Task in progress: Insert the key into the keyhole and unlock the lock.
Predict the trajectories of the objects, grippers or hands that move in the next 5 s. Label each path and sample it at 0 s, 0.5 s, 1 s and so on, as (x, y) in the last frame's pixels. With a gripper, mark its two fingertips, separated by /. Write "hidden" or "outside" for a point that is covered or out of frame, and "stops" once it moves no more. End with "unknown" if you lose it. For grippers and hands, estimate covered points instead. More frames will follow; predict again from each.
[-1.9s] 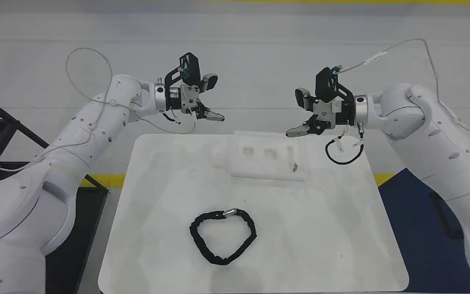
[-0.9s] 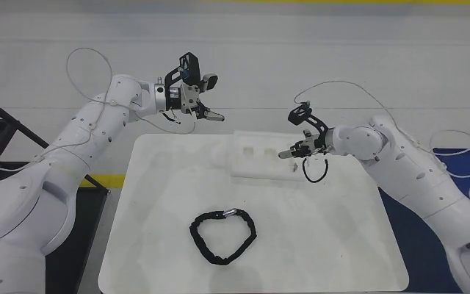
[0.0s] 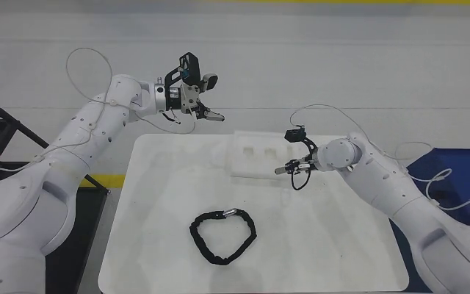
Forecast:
small silver key: (295, 168) (295, 168) (295, 168) (295, 168) (295, 168) (295, 168) (295, 168) (295, 168) (295, 168) (293, 162) (294, 157)
robot's right gripper: (274, 173)/(302, 167) (274, 172)/(300, 166) (273, 171)/(299, 165) (273, 173)/(298, 164) (274, 172)/(300, 164) (279, 171)/(300, 163) (284, 170)/(298, 165) (286, 171)/(297, 167) (293, 169)/(294, 169) (294, 164)/(295, 164) (292, 154)/(293, 154)

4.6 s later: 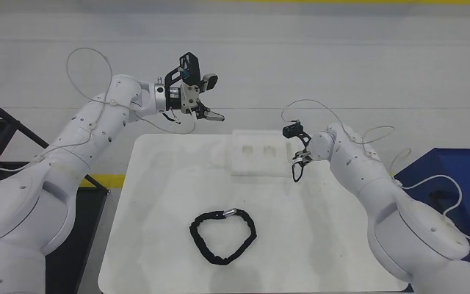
small silver key: (293, 161) (294, 156) (294, 151) (295, 146) (314, 145) stops
robot's left gripper: (216, 78)/(224, 120) (216, 78)/(224, 120) (216, 78)/(224, 120) (216, 78)/(224, 120) (216, 78)/(224, 120) (221, 96)/(227, 137) (228, 149)/(226, 189) (230, 174)/(220, 215) (230, 173)/(220, 215) (224, 177)/(225, 217) (219, 190)/(226, 231)
robot's right gripper: (295, 162)/(295, 162) (290, 152)/(291, 152) (276, 148)/(277, 148) (296, 145)/(296, 145) (318, 144)/(318, 144) stops

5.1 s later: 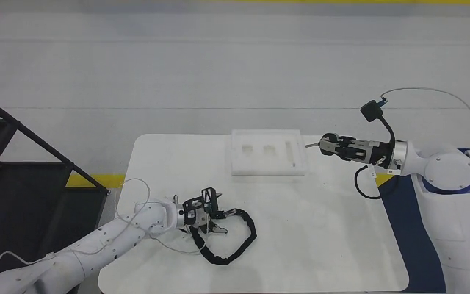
small silver key: (316, 145) (316, 145) (316, 145) (313, 147) (306, 154) (299, 160) (296, 164) (292, 167) (280, 175) (278, 173) (278, 170)
black chain lock: (223, 236) (223, 236) (223, 235) (227, 228) (235, 211) (244, 194) (248, 192) (252, 192) (258, 189) stops
robot's left gripper: (219, 193)/(227, 233) (223, 194)/(230, 233) (227, 201)/(231, 221) (232, 204)/(233, 205) (241, 183)/(241, 185) (253, 179)/(253, 181) (262, 175)/(262, 177) (260, 174)/(260, 176) (266, 171)/(266, 172) stops
robot's right gripper: (318, 144)/(318, 144) (318, 144)/(318, 144) (318, 144)/(318, 144) (318, 144)/(318, 144) (315, 146)/(315, 146) (301, 160)/(301, 160) (296, 164)/(296, 164) (293, 166)/(293, 166) (281, 175)/(281, 175) (279, 172)/(279, 172) (280, 169)/(280, 169)

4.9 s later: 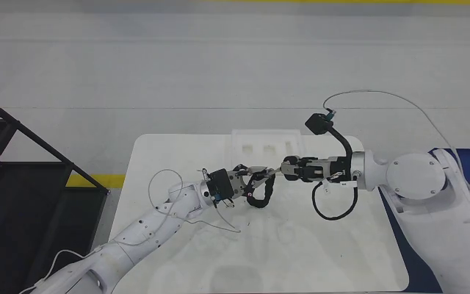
robot's left gripper: (269, 171)/(269, 172) (268, 170)/(269, 171) (268, 170)/(269, 172) (268, 170)/(269, 171) (269, 170)/(269, 172) (266, 170)/(267, 171) (267, 171)/(268, 172) (268, 171)/(269, 172) (267, 172)/(267, 174) (267, 172)/(267, 173) (260, 174)/(261, 176)

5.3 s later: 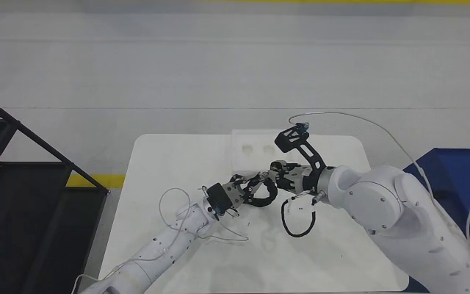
small silver key: (269, 173) (267, 173) (266, 174) (266, 174) (266, 175) (265, 175) (265, 174) (281, 201) (296, 218) (303, 216) (305, 215)
black chain lock: (261, 190) (261, 190) (260, 190) (261, 190) (261, 191) (261, 191) (260, 190) (258, 189) (248, 187) (232, 183) (221, 180)
robot's left gripper: (262, 174)/(263, 176) (262, 174)/(263, 176) (262, 174)/(263, 175) (263, 175)/(264, 176) (265, 176)/(266, 177) (266, 177)/(267, 179) (264, 177)/(265, 178) (263, 176)/(264, 177) (252, 165)/(253, 167) (235, 163)/(236, 164) (223, 162)/(224, 163)
robot's right gripper: (268, 173)/(268, 173) (267, 172)/(268, 172) (266, 173)/(266, 173) (266, 175)/(267, 175) (267, 176)/(267, 176) (264, 175)/(265, 174) (263, 173)/(264, 173) (262, 170)/(263, 170) (273, 155)/(273, 155) (288, 187)/(288, 187) (312, 212)/(312, 211)

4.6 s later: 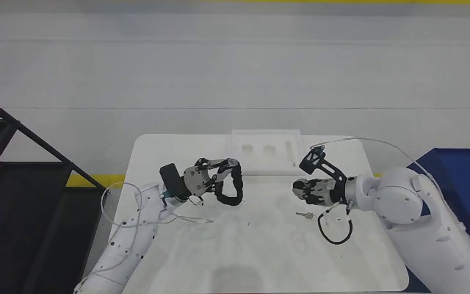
small silver key: (305, 215) (305, 215) (305, 215) (305, 215) (305, 215) (305, 215) (305, 215) (302, 214) (305, 198) (303, 184) (300, 170)
black chain lock: (228, 182) (219, 180) stops
robot's left gripper: (231, 161)/(232, 163) (222, 162)/(223, 164) stops
robot's right gripper: (292, 192)/(292, 192) (311, 214)/(311, 213) (309, 216)/(309, 216) (310, 221)/(311, 221) (308, 221)/(319, 215) (308, 219)/(319, 215) (311, 220)/(314, 219) (310, 216)/(310, 216) (306, 198)/(307, 198) (305, 173)/(306, 173) (302, 157)/(302, 157)

